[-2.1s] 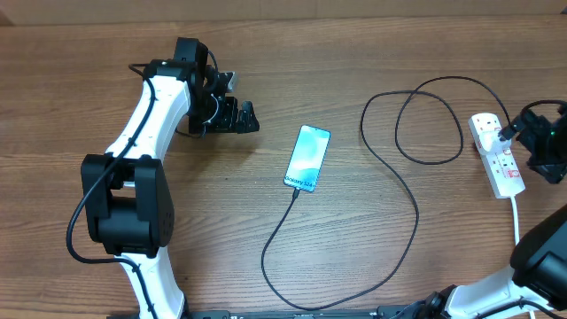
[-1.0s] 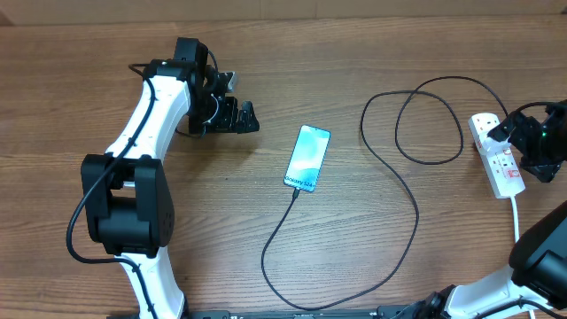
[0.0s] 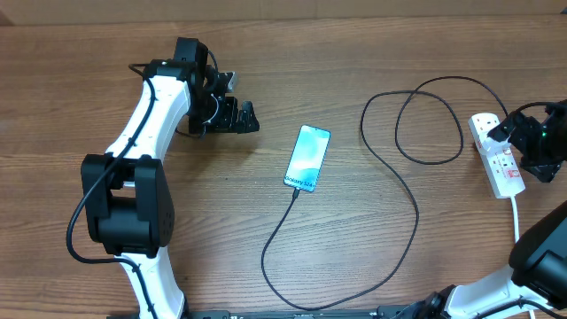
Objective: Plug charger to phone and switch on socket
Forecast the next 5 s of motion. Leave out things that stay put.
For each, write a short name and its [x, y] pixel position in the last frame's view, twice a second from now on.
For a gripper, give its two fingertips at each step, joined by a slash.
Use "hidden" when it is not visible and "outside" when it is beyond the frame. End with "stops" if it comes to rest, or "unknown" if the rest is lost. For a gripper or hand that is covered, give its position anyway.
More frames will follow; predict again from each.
robot's left gripper: [220, 129]/[255, 128] [244, 123]/[281, 130] [279, 115]/[319, 137] [253, 121]/[296, 146] [259, 125]/[299, 148] [232, 147]/[273, 163] [204, 165]/[245, 174] [201, 183]/[241, 192] [186, 191]/[228, 196] [163, 186]/[210, 190] [156, 186]/[203, 188]

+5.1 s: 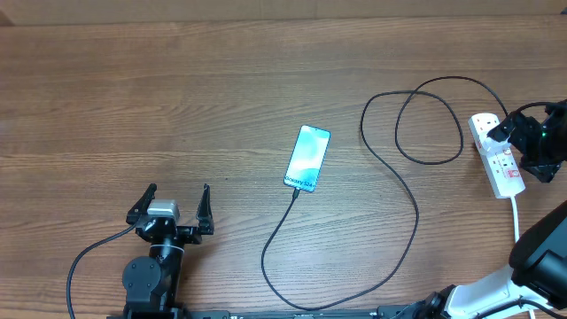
robot's right gripper: [490, 135]/[522, 163] [490, 135]/[522, 163] [490, 135]/[522, 163] [492, 133]/[524, 162] [518, 112]/[558, 141] [446, 98]/[491, 112] [425, 113]/[469, 124] [393, 152]/[430, 157] [364, 162]/[400, 159] [365, 165]/[402, 162] [366, 171]/[403, 167]

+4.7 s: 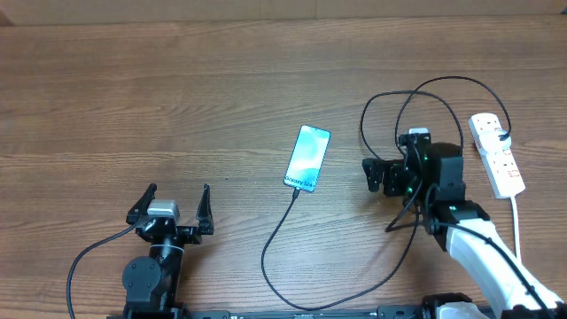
robot's right gripper: [366, 162]/[403, 159] [368, 171]/[405, 165] [372, 184]/[409, 177] [374, 191]/[412, 185] [383, 187]/[423, 178] [386, 186]/[428, 175] stops

